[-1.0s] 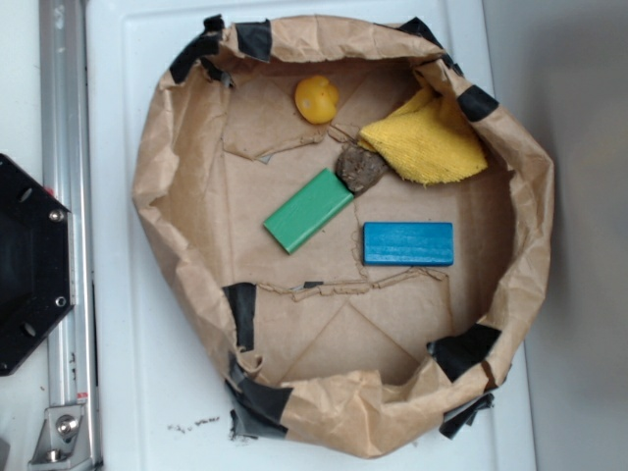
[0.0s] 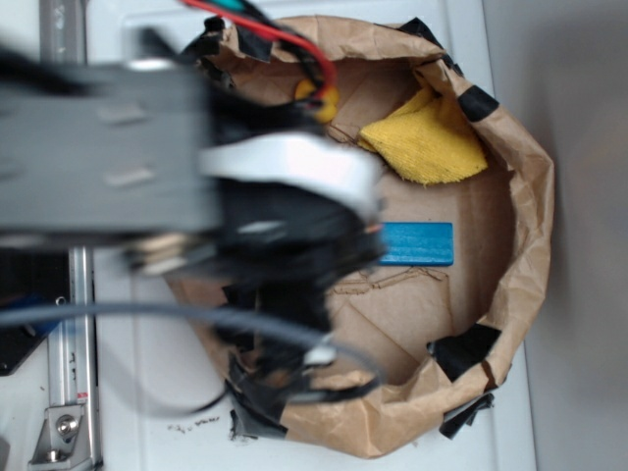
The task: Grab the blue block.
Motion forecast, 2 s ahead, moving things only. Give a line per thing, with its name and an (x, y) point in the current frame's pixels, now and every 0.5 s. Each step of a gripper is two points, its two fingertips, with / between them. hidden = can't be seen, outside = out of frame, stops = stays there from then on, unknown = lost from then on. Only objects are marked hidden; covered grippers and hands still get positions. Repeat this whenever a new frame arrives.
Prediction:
blue block: (408, 243) (408, 243) (408, 243) (406, 238) (351, 250)
green block: hidden hidden (305, 209) (282, 214) (245, 213)
robot gripper: (289, 309)/(289, 172) (354, 291)/(352, 187) (418, 273)/(414, 203) (418, 261)/(409, 210) (365, 272)/(360, 225)

